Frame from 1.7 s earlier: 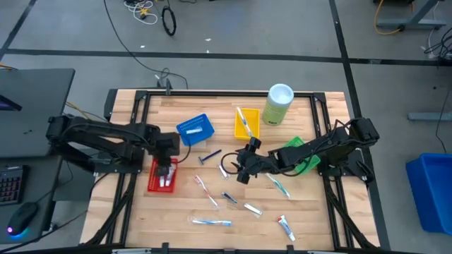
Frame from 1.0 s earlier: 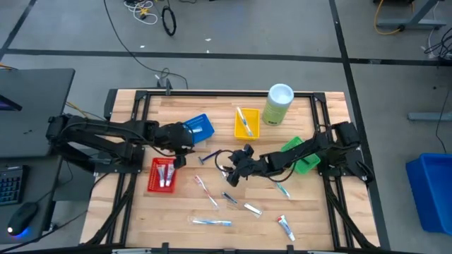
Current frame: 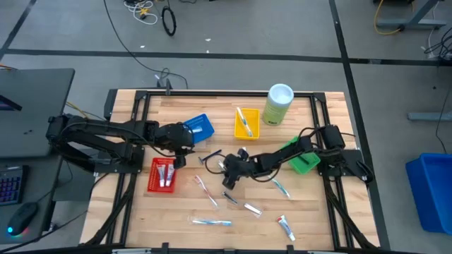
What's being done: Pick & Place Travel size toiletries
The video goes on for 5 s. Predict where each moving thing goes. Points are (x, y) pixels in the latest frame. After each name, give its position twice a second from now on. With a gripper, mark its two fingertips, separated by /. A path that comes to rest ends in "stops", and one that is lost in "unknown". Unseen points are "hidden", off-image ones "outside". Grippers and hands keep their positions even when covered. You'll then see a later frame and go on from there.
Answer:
wrapped silver nail clipper: (223, 169) (221, 166) (220, 165) hidden hidden hidden hidden hidden hidden hidden (196, 130)
robot's left gripper: (194, 147)/(195, 152) (195, 147)/(195, 152) (209, 153)/(208, 162) (214, 158)/(212, 166) (213, 161)/(212, 164) (211, 156)/(211, 159) (189, 121)/(190, 123) (190, 129)/(192, 132) (193, 127)/(197, 133) (204, 128)/(207, 135) (206, 151)/(207, 159)
robot's right gripper: (223, 171)/(226, 165) (226, 168)/(226, 166) (221, 167)/(221, 165) (217, 166)/(217, 164) (216, 166)/(217, 163) (220, 163)/(222, 155) (229, 148)/(233, 138) (230, 148)/(233, 139) (229, 149)/(232, 140) (229, 152)/(233, 142) (234, 160)/(237, 152)

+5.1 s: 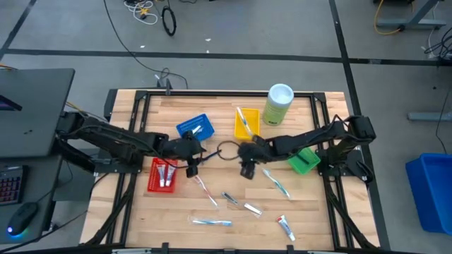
teal and white toothbrush: (277, 183) (277, 183) (277, 183) (262, 170) (251, 145) (245, 120) stops
robot's right gripper: (241, 163)/(244, 155) (265, 180)/(271, 173) (266, 179)/(270, 173) (260, 173)/(260, 172) (238, 119)/(239, 118) (241, 112)/(242, 111) (242, 118)/(246, 114) (234, 129)/(239, 121) (239, 169)/(242, 161) stops

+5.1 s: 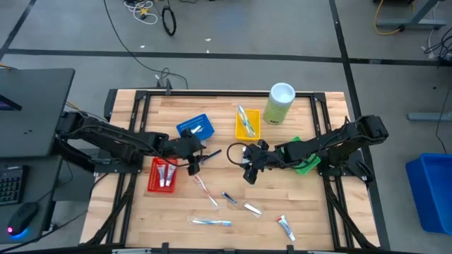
dark blue razor: (210, 156) (210, 156) (210, 156) (210, 156) (211, 157) (220, 163) (229, 167) (230, 167) (234, 165) (240, 164) (278, 162)
robot's left gripper: (206, 148)/(208, 156) (213, 154)/(214, 162) (213, 151)/(214, 158) (209, 153)/(210, 160) (210, 155)/(211, 159) (217, 165)/(217, 166) (225, 168)/(225, 169) (227, 167)/(227, 169) (227, 165)/(227, 168) (227, 162)/(227, 165) (231, 161)/(231, 164)
robot's right gripper: (240, 165)/(244, 158) (237, 163)/(240, 155) (236, 163)/(240, 154) (237, 162)/(240, 155) (237, 163)/(240, 154) (232, 169)/(234, 159) (230, 173)/(232, 161) (231, 170)/(231, 164) (232, 168)/(232, 166) (242, 167)/(242, 165) (282, 166)/(283, 165)

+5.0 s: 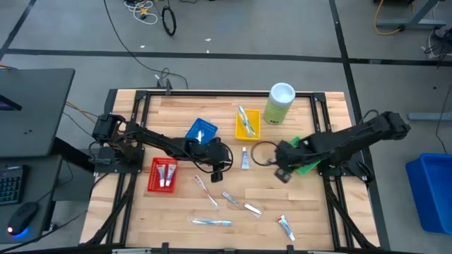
robot's left gripper: (231, 161)/(231, 164) (232, 161)/(232, 164) (232, 161)/(232, 164) (232, 162)/(232, 165) (230, 166)/(230, 172) (230, 167)/(230, 173) (228, 162)/(228, 168) (209, 146)/(211, 153) stops
robot's right gripper: (282, 166)/(283, 165) (305, 157)/(306, 156) (298, 159)/(303, 155) (266, 155)/(272, 148) (254, 158)/(257, 150) (257, 155)/(261, 147) (237, 163)/(240, 154) (238, 154)/(245, 149) (240, 157)/(247, 152) (240, 159)/(246, 155) (241, 159)/(244, 157)

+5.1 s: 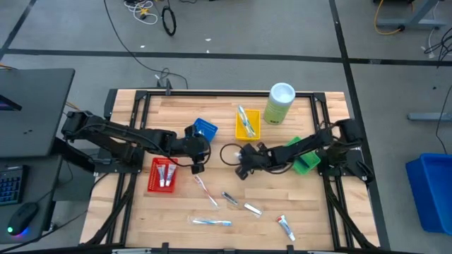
white and blue toothpaste tube: (243, 159) (231, 163) (222, 162) (221, 162) (220, 162) (217, 161) (195, 159) (169, 161) (161, 167) (161, 171) (159, 174)
robot's left gripper: (210, 146)/(211, 153) (213, 156)/(212, 163) (213, 156)/(212, 163) (213, 157)/(212, 163) (213, 159)/(212, 163) (210, 159)/(210, 162) (191, 158)/(192, 161) (160, 157)/(162, 159) (151, 160)/(153, 163) (151, 164)/(153, 167) (153, 167)/(155, 169)
robot's right gripper: (240, 159)/(242, 157) (223, 166)/(224, 163) (218, 165)/(218, 161) (217, 163)/(217, 159) (217, 164)/(217, 159) (216, 166)/(217, 156) (219, 156)/(221, 143) (220, 147)/(222, 135) stops

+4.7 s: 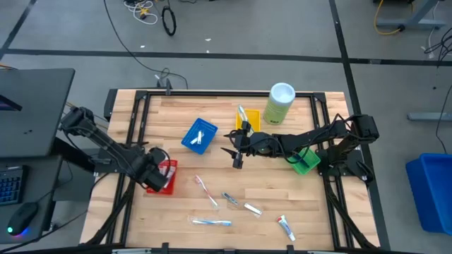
wrapped dark metal nail clipper: (230, 198) (230, 198) (230, 198) (230, 198) (230, 198) (230, 198) (230, 198) (229, 197) (228, 192) (223, 181) (217, 171)
robot's left gripper: (150, 165)/(152, 168) (151, 175)/(153, 177) (151, 178)/(154, 181) (156, 171)/(161, 178) (182, 166)/(185, 174) (207, 182)/(205, 189) (217, 174)/(215, 181) (222, 169)/(220, 176) (222, 168)/(221, 176) (220, 169)/(219, 176) (218, 164)/(217, 172)
robot's right gripper: (221, 148)/(224, 136) (221, 148)/(224, 136) (221, 148)/(224, 136) (221, 150)/(223, 138) (220, 155)/(221, 143) (222, 158)/(224, 146) (232, 189)/(233, 178) (229, 203)/(231, 192) (234, 197)/(234, 190) (231, 175)/(231, 173) (220, 168)/(220, 166)

